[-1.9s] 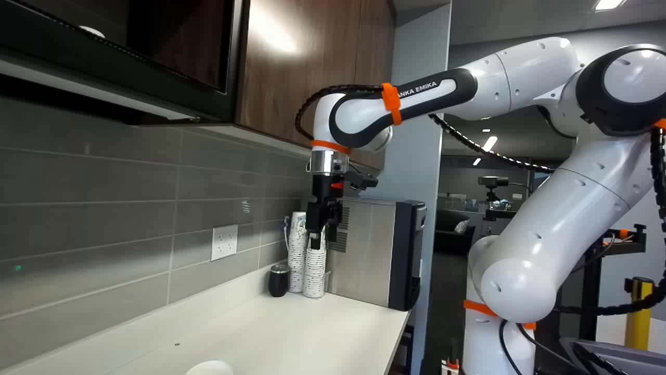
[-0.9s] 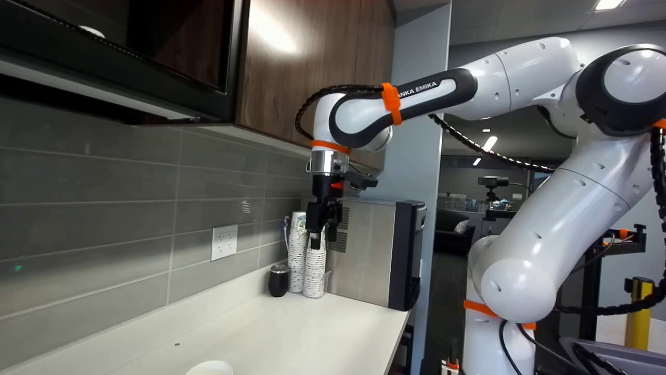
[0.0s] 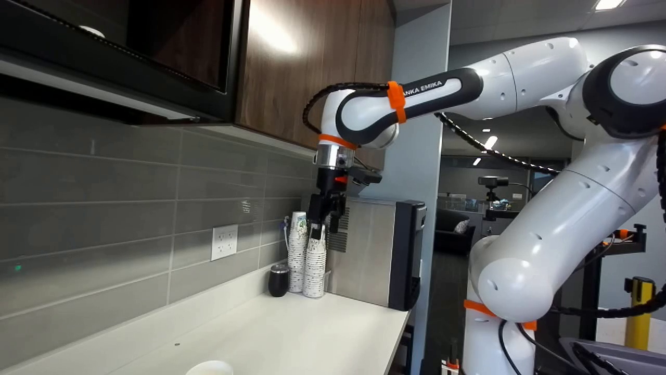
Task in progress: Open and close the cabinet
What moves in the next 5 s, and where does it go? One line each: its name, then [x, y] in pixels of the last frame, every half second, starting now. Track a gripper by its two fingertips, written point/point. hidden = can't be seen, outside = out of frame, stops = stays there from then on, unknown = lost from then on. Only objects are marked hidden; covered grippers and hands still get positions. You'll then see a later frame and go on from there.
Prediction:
gripper: [333, 233]/[317, 239] [354, 201]/[337, 203] [364, 162]/[347, 161] [369, 130]/[352, 127] [374, 107]/[357, 103] [366, 106]/[349, 102] [374, 113]/[356, 111] [373, 118]/[354, 114] stops

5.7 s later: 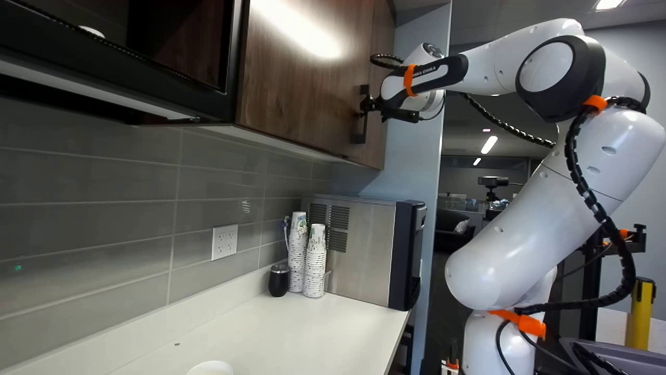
wooden cabinet door: [306, 73] [315, 73] [326, 73] [338, 73] [344, 73] [350, 72] [353, 72] [353, 72] [353, 72] [350, 72] [344, 72]
gripper: [382, 121]/[363, 117] [397, 124]/[378, 120] [416, 123]/[396, 119] [433, 123]/[413, 120] [441, 120]/[423, 118] [447, 124]/[434, 121] [451, 134]/[444, 132] [456, 141]/[454, 140] [457, 134]/[453, 132] [452, 119]/[441, 114] [440, 117]/[426, 111]

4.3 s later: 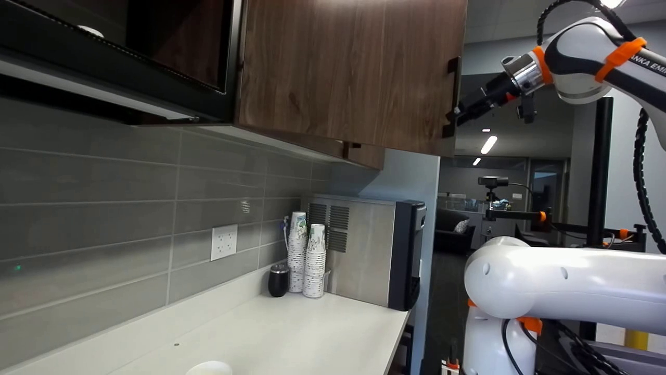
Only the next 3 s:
wooden cabinet door: [353, 72] [346, 72] [340, 73] [333, 73] [323, 72] [313, 72] [307, 72]
gripper: [455, 125]/[447, 121] [447, 116]/[433, 110] [432, 118]/[417, 113] [415, 120]/[399, 116] [398, 121]/[381, 117] [377, 110]/[360, 105] [369, 110]/[352, 104]

